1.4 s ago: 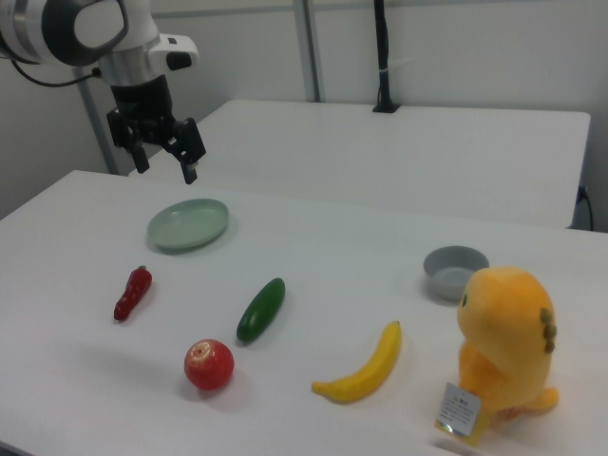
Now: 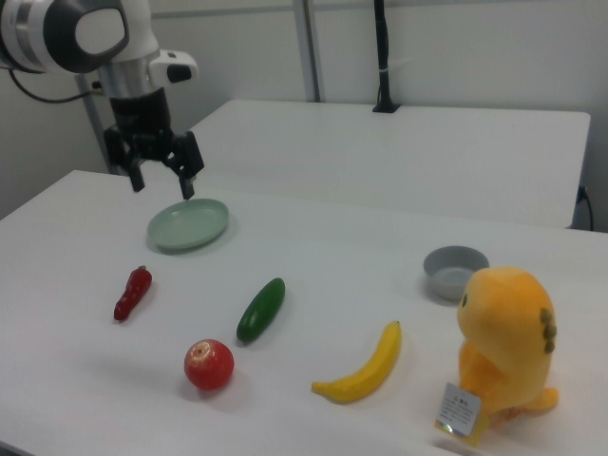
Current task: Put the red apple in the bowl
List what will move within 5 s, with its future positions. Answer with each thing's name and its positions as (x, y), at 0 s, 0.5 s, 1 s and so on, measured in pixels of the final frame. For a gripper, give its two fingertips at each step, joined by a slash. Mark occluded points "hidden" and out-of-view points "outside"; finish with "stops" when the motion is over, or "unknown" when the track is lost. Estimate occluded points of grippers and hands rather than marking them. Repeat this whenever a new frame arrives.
red apple: (209, 365) (209, 365) (209, 365) (209, 365) (211, 363) (213, 361) (215, 359) (251, 314) (313, 271) (387, 245) (436, 245)
gripper: (201, 195)/(156, 189) (175, 247)/(126, 239) (192, 320)/(144, 310) (233, 354)/(189, 348) (236, 363)/(193, 357) (242, 367)/(200, 363) (243, 366)/(207, 362) (270, 324)/(236, 319) (332, 275)/(300, 263) (417, 261)/(389, 242) (470, 257)/(444, 235)

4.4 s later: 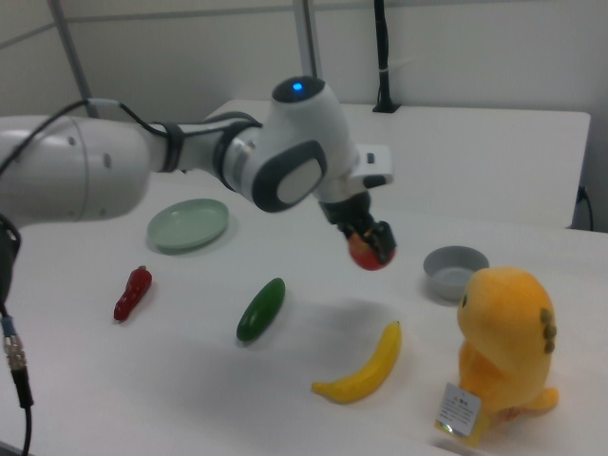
red apple: (371, 246) (434, 243) (444, 249) (454, 254) (451, 254) (454, 258) (457, 262) stops
gripper: (396, 260)/(366, 243) (461, 258)/(435, 237) (482, 271)/(456, 248) (480, 271)/(455, 248) (476, 269)/(451, 247) (477, 271)/(450, 246) (479, 270)/(449, 243) (478, 227)/(446, 199) (370, 193)/(340, 167) (212, 183)/(178, 162) (170, 192)/(131, 180)

